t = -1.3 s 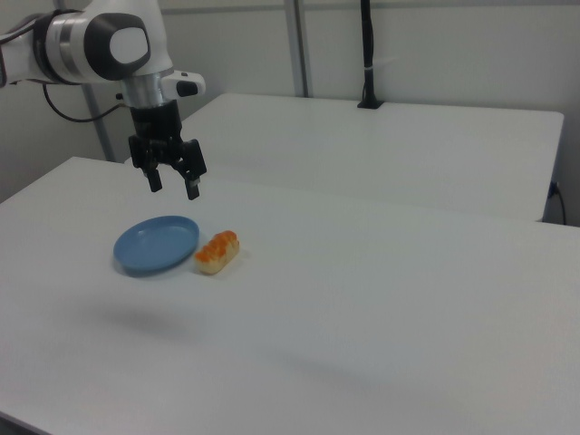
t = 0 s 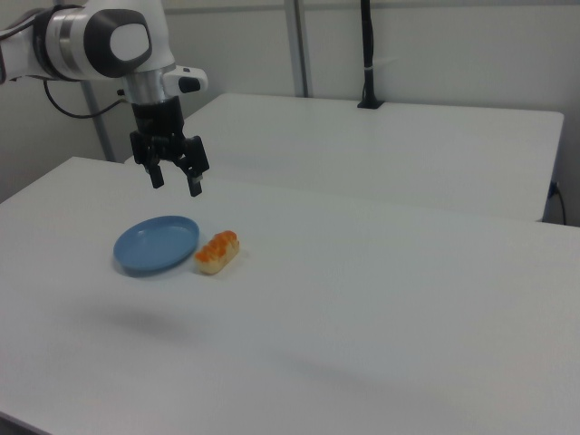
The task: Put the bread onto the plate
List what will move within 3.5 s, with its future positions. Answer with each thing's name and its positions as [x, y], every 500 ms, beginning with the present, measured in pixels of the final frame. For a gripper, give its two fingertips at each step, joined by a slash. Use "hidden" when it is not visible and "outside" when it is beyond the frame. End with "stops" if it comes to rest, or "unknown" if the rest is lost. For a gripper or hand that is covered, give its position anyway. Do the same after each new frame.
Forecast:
golden bread roll: [217, 252] [217, 252] [215, 252] [214, 253] [188, 234] [162, 216] [159, 229] [157, 240]
gripper: [197, 193]/[162, 186] [205, 186]/[171, 179] [246, 207]/[214, 200] [228, 255]/[202, 250] [225, 229]/[210, 226] [165, 218]/[149, 217] [168, 235]/[141, 232] [177, 187]/[146, 180]

